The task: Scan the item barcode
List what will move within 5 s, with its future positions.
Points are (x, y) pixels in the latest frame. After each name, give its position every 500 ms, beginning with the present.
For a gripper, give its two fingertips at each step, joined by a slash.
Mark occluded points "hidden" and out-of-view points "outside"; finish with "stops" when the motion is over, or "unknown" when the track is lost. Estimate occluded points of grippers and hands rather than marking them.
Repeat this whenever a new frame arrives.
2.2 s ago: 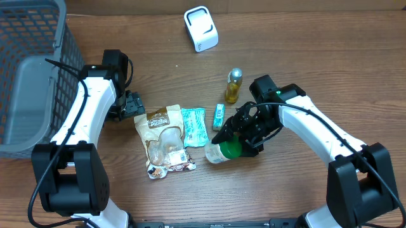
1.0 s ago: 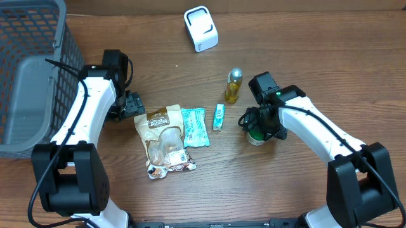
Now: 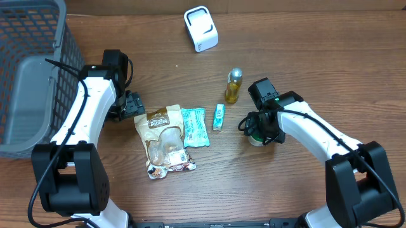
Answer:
white jar with green lid: (257, 137) (257, 137) (257, 137) (254, 140) (252, 141) (244, 144) (232, 147) (226, 148) (231, 145) (242, 137) hidden
robot's right gripper: (251, 132)/(271, 137) (255, 137)/(272, 141) (253, 132)/(271, 136) (247, 134)/(264, 140) (246, 135)/(263, 140) (236, 138)/(253, 145) (224, 141)/(240, 149) (213, 141)/(225, 154) (212, 139)/(223, 155) (246, 122)/(263, 129) (260, 57)/(281, 59)

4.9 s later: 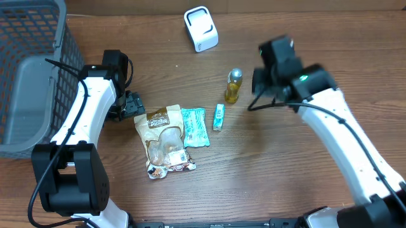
white jar with green lid: hidden (262, 18) (225, 14) (213, 11) (210, 10) (208, 8) (206, 7) (206, 6) (228, 18) (256, 32) (284, 47)
robot's right gripper: (259, 76)/(279, 77) (250, 24)/(273, 24) (218, 18)/(236, 18) (207, 16)/(224, 15) (202, 11)/(218, 12) (201, 5)/(216, 6) (200, 7)/(214, 8) (200, 7)/(214, 8) (200, 9)/(215, 8) outside (272, 37)/(289, 42)

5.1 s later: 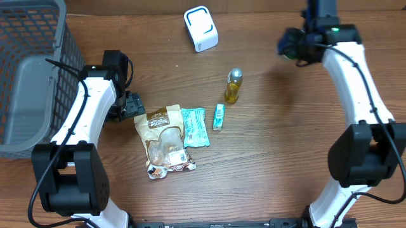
white jar with green lid: (290, 50) (323, 88) (335, 105) (333, 106) (335, 104) stops
yellow liquid bottle with silver cap: (233, 86) (233, 86) (233, 86) (233, 86) (233, 86) (233, 86) (233, 86) (233, 86) (235, 89) (249, 109) (252, 121)
robot's right gripper: (284, 48)/(301, 54) (327, 87)/(342, 98) (328, 102)/(341, 113) (322, 101)/(346, 119) (306, 69)/(333, 84) (233, 52)/(262, 56) (223, 66)/(251, 67) (227, 76)/(247, 76) (234, 78)/(243, 78) (249, 95)/(259, 95) (252, 106)/(262, 107)

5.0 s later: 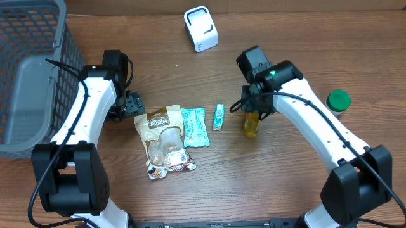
robot's right gripper: (252, 106)/(262, 107) (250, 111)/(259, 112) (249, 111)/(259, 112) (246, 111)/(261, 113) (239, 113)/(270, 117) (238, 105)/(269, 108) (237, 96)/(269, 100) (237, 96)/(269, 100) (243, 111)/(274, 113) (246, 118)/(263, 119) (247, 116)/(261, 119)

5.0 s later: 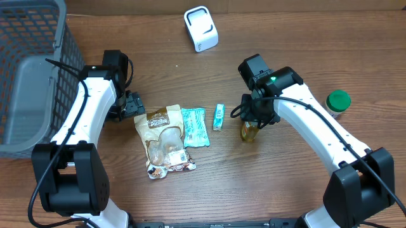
robot's right gripper: (247, 116)/(261, 119) (240, 112)/(270, 116) (236, 96)/(269, 100) (239, 111)/(271, 114) (244, 123)/(268, 125) (242, 120)/(267, 122) (242, 120)/(264, 122) (243, 120)/(262, 122) stops

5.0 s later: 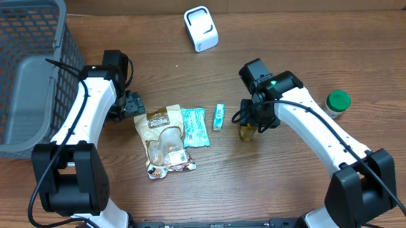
yellow liquid bottle with silver cap: (249, 127) (249, 127) (252, 127) (246, 122) (241, 120) (239, 119) (235, 126) (232, 139) (235, 152) (234, 161) (235, 168)
robot's right gripper: (245, 121)/(261, 123) (248, 122)/(258, 123) (251, 120)/(261, 121) (255, 116)/(262, 117) (250, 114)/(257, 114) (250, 113)/(256, 114) (244, 120)/(249, 121) (244, 135)/(247, 134) (249, 147)/(252, 144) (249, 158)/(251, 156) (251, 163)/(252, 160)

